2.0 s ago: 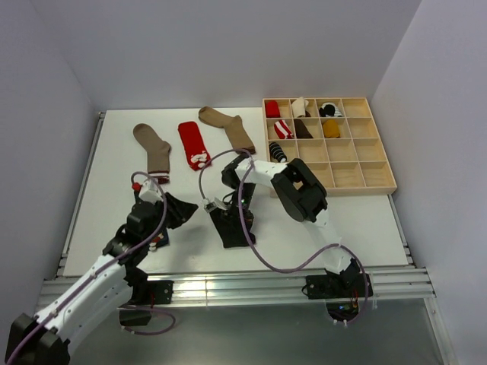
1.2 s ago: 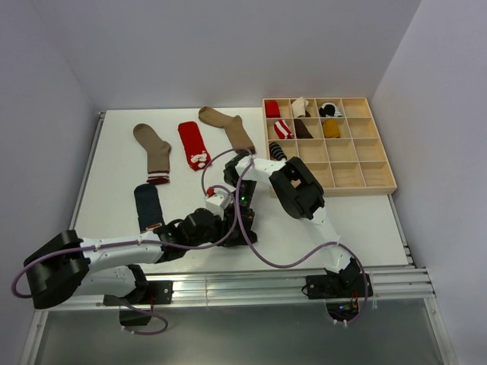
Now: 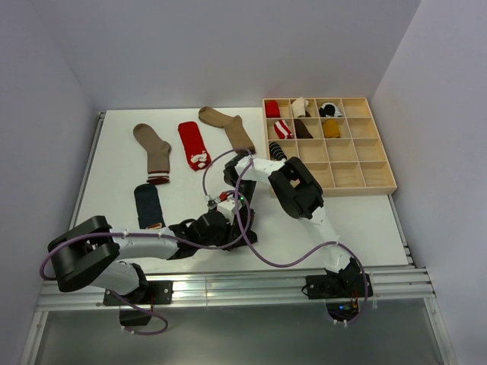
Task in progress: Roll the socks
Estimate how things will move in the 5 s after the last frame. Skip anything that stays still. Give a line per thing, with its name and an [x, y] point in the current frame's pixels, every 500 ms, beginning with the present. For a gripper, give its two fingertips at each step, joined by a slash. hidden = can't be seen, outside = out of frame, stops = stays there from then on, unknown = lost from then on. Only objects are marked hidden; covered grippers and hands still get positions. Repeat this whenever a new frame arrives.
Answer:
black sock: [234, 230] [233, 230] [229, 231] [225, 231] [223, 233] [222, 234] [222, 236] [222, 236] [221, 236] [219, 236] [228, 233]
robot's left gripper: [238, 238]/[241, 239] [242, 238]/[242, 238] [239, 238]/[239, 238] [230, 240]/[230, 240] [228, 243]/[228, 243] [228, 245]/[228, 245] [228, 246]/[228, 246] [228, 248]/[228, 248] [227, 248]/[227, 248] [225, 228]/[226, 228] [220, 234]/[221, 234]
robot's right gripper: [244, 241]/[245, 240] [245, 237]/[246, 235] [248, 210]/[249, 207] [257, 212]/[258, 206] [256, 248]/[252, 234] [246, 247]/[241, 233] [245, 253]/[240, 240] [241, 257]/[234, 245] [235, 249]/[234, 246] [239, 248]/[237, 246] [246, 249]/[245, 247]

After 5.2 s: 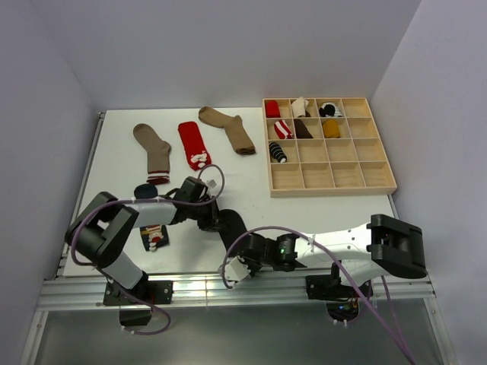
black sock: [233, 232] [237, 225] [241, 226] [242, 226] [243, 225] [243, 226] [243, 226] [243, 225] [243, 224] [241, 224] [233, 226]
robot's left gripper: [227, 229]/[228, 229] [238, 219]/[238, 219] [235, 210]/[239, 209] [214, 201]/[221, 198] [195, 201]/[201, 199] [229, 223]/[237, 226] [238, 225]/[246, 230] [240, 228]/[248, 233] [245, 231]/[245, 231] [243, 231]/[243, 231] [237, 233]/[237, 233]
robot's right gripper: [249, 250]/[248, 248] [246, 243]/[245, 241] [248, 239]/[247, 237] [249, 238]/[248, 237] [251, 237]/[251, 236] [250, 236]/[250, 235] [251, 235]/[251, 234] [251, 235]/[251, 234] [252, 234]/[252, 233] [252, 216]/[253, 213] [265, 214]/[266, 205]

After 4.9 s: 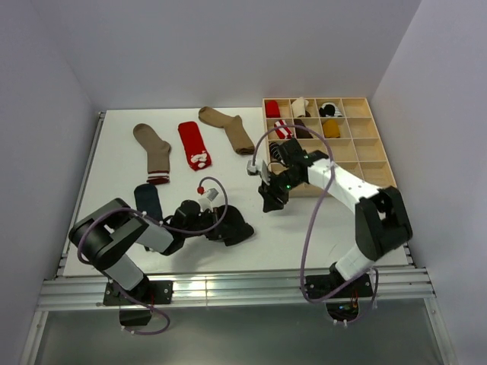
black sock: [234, 226] [230, 229] [227, 232] [226, 233] [225, 233] [225, 233] [230, 229] [237, 225] stops
robot's left gripper: [237, 233]/[237, 233] [235, 238]/[235, 238] [235, 241]/[235, 241] [233, 243]/[233, 243] [232, 243]/[232, 243] [231, 242]/[232, 242] [223, 224]/[227, 222] [234, 215]/[238, 214] [214, 189]/[222, 187] [188, 171]/[194, 169] [215, 201]/[222, 204]
robot's right gripper: [263, 211]/[264, 203] [256, 242]/[253, 229] [247, 246]/[243, 234] [245, 251]/[240, 240] [242, 249]/[237, 239] [240, 245]/[239, 243] [248, 245]/[247, 243] [256, 246]/[255, 244] [253, 236]/[252, 234] [251, 231]/[251, 230] [250, 231]/[250, 230]

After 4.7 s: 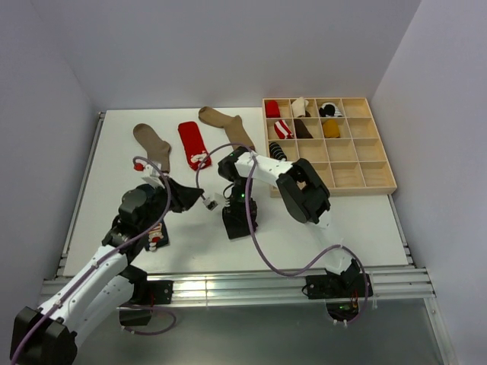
black sock: [239, 224] [240, 224] [240, 224] [240, 225] [240, 226] [240, 226] [238, 230] [235, 232] stops
robot's left gripper: [196, 189]/[202, 189] [227, 216]/[235, 220] [234, 222]/[243, 227] [237, 225]/[242, 228] [242, 227]/[242, 227] [241, 230]/[241, 230] [237, 234]/[237, 234] [238, 238]/[238, 238] [237, 239]/[237, 239] [235, 239]/[236, 239] [223, 221]/[228, 218]
robot's right gripper: [251, 230]/[250, 229] [250, 231]/[250, 230] [250, 231]/[250, 230] [250, 231]/[250, 230] [251, 230]/[253, 227] [257, 196]/[260, 189] [264, 222]/[265, 210] [253, 244]/[250, 230] [248, 247]/[244, 234] [244, 240]/[243, 237] [244, 244]/[243, 241]

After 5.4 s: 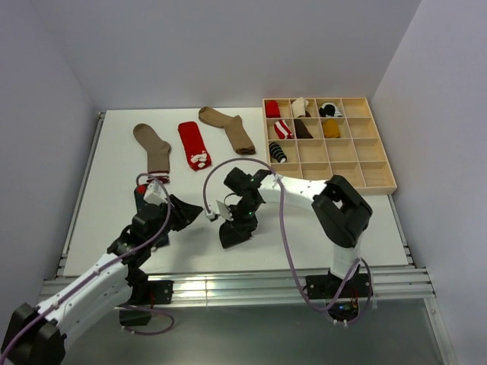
robot's left gripper: [196, 210]/[201, 207] [208, 216]/[215, 218] [230, 220]/[237, 224] [232, 226]/[239, 231] [234, 229]/[237, 230] [237, 226]/[238, 227] [237, 224]/[238, 224] [238, 224]/[239, 224] [240, 226]/[241, 226] [242, 229]/[243, 228] [241, 232]/[242, 231]
robot's right gripper: [241, 236]/[241, 234] [242, 235]/[242, 233] [243, 235]/[243, 233] [244, 234]/[244, 233] [244, 234]/[244, 232] [247, 220]/[249, 216] [262, 206]/[265, 199] [262, 225]/[263, 211] [252, 238]/[249, 223] [249, 240]/[245, 226] [248, 239]/[244, 228]

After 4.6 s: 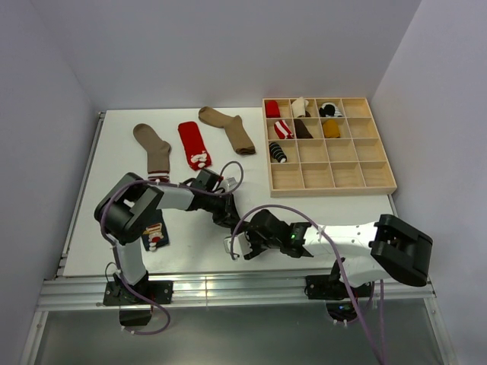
black sock: [240, 229] [239, 230] [243, 229] [241, 226] [244, 216] [255, 168] [317, 123] [318, 135] [313, 142] [310, 148] [310, 154]
robot's left gripper: [242, 229]/[243, 229] [240, 232]/[241, 232] [226, 226]/[232, 222] [214, 217]/[220, 214] [211, 213]/[217, 211] [208, 213]/[213, 210] stops
robot's right gripper: [249, 241]/[246, 227] [246, 237]/[244, 230] [244, 233]/[242, 227] [244, 232]/[243, 226] [247, 223]/[247, 219] [251, 179]/[253, 175] [316, 123]/[321, 120] [329, 138]/[334, 135] [322, 144]/[327, 141] [318, 148]/[322, 145] [308, 160]/[312, 156]

